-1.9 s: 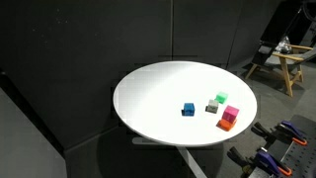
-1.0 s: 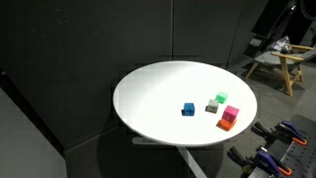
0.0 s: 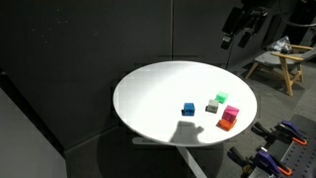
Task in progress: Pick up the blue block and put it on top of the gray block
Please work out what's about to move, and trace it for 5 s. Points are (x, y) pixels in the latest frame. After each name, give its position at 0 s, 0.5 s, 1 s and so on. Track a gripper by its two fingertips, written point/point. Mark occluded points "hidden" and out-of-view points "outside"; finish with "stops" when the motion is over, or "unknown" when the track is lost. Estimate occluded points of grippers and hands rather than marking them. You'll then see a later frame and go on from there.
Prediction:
gripper: (241, 48)/(225, 50) (235, 53)/(219, 54) (228, 60)/(213, 63) (224, 68)/(211, 74) (222, 68)/(210, 74) (221, 69)/(209, 75) (212, 73)/(200, 78) (206, 75)/(194, 80) (203, 78)/(190, 82) (200, 85)/(187, 88) (203, 88)/(188, 92)

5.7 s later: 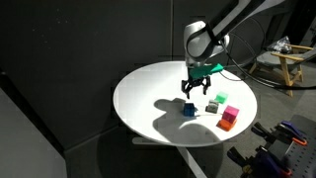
gripper: (205, 93)/(190, 97) (206, 96)/(191, 100) (207, 97)/(192, 101) (204, 99)/(189, 103) (201, 99)/(186, 102) (200, 100)/(185, 103) (200, 101)/(185, 104) stops

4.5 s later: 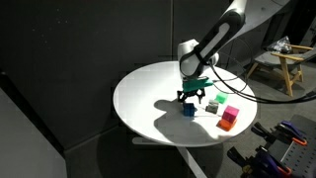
blue block: (189, 109) (190, 109) (191, 109) (191, 104) (195, 98) (200, 93) (207, 91) (211, 89) (213, 87) (213, 90) (216, 90)
gripper: (200, 102)/(185, 106) (199, 103)/(185, 106) (196, 104)/(188, 106) (196, 99)/(187, 101) (200, 92)/(191, 95) (205, 88)/(196, 91) (212, 85)/(203, 89) (217, 81)/(209, 86) (217, 80)/(211, 85) (216, 84)/(211, 89) (218, 84)/(214, 90)

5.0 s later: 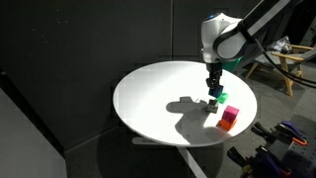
blue block: (216, 90) (216, 93) (217, 96) (218, 96) (217, 97) (217, 97) stops
gripper: (218, 84)/(214, 90) (219, 87)/(215, 92) (219, 88)/(216, 94) (220, 89)/(216, 95) (219, 89)/(216, 95) (218, 90)/(216, 96) (218, 90)/(215, 97) (217, 88)/(213, 98) (217, 88)/(209, 97) (225, 86)/(212, 92) (232, 79)/(217, 86)

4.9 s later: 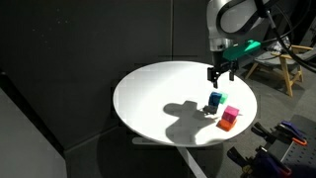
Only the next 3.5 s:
gripper: (232, 80)/(217, 87) (230, 74)/(216, 81) (227, 69)/(213, 75) (228, 65)/(213, 70) (235, 61)/(220, 67) (243, 57)/(227, 63) (245, 51)/(229, 57) (245, 52)/(229, 58)

